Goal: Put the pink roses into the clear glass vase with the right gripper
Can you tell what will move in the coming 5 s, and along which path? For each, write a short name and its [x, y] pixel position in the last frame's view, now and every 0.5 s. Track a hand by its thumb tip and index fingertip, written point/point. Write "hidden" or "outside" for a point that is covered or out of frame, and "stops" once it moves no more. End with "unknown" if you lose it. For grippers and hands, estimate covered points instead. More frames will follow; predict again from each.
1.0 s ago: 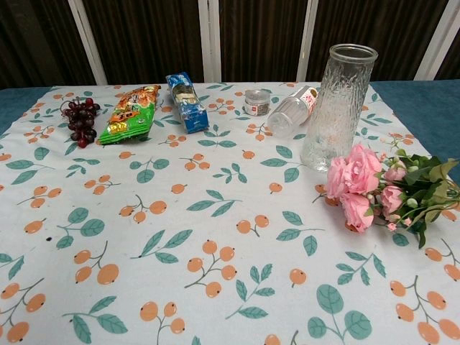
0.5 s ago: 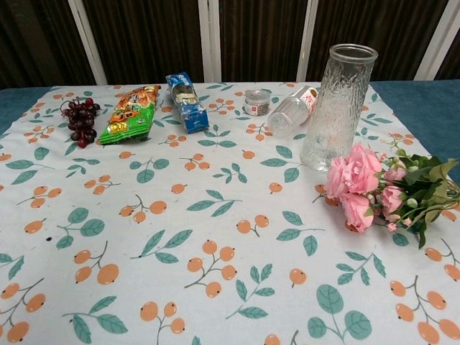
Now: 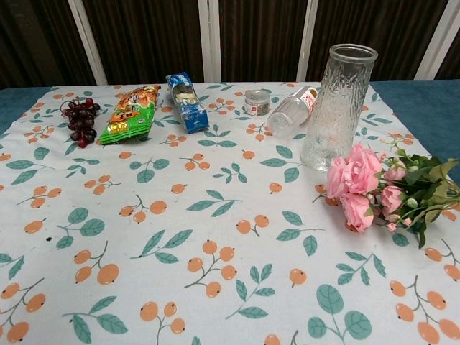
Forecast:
pink rose bouquet: [394, 190] [394, 190] [394, 187] [395, 186] [410, 109] hidden hidden [395, 9] [368, 16] [359, 19] [363, 22]
right robot hand: outside [438, 214]/[401, 137] [410, 212]/[385, 147] [401, 207]/[391, 161] [411, 139]/[418, 89] outside outside outside outside outside outside

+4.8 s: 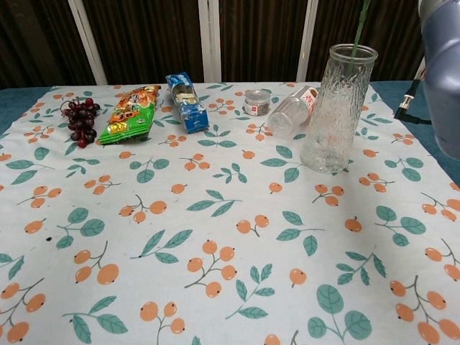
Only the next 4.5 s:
pink rose bouquet: [361, 22] [366, 22] [369, 23] [366, 28] [365, 31] [365, 32] stops
right robot hand: outside outside [375, 0]/[385, 0] [361, 3]/[372, 0] [356, 16]/[368, 3] [349, 32]/[365, 14] [345, 50]/[366, 23] [367, 72]/[389, 27] [425, 101]/[438, 37] outside

